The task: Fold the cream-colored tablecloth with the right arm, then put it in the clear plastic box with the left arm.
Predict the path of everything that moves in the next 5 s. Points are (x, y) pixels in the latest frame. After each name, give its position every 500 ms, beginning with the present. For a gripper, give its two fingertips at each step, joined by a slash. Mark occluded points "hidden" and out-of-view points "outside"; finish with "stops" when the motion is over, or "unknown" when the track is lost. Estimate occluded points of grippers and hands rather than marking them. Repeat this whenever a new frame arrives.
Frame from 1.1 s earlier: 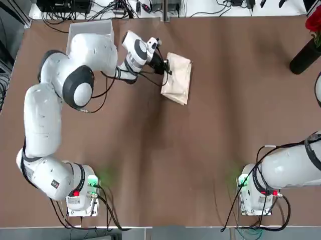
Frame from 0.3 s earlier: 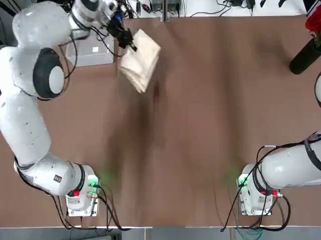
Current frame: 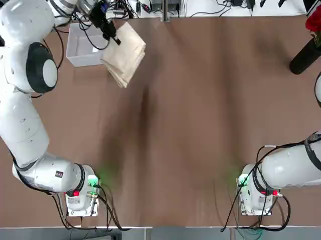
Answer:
cream-colored folded tablecloth: (124, 54) (103, 41) (91, 37) (89, 40) (88, 43) (88, 41) (89, 38) stops
left gripper: (119, 44)/(120, 42) (97, 30)/(99, 28) (85, 28)/(87, 26) (84, 32)/(85, 30) (83, 36)/(84, 34) (83, 35)/(85, 33) (85, 33)/(86, 31) (85, 33)/(87, 31) (87, 33)/(90, 26) (88, 29)/(93, 20) outside

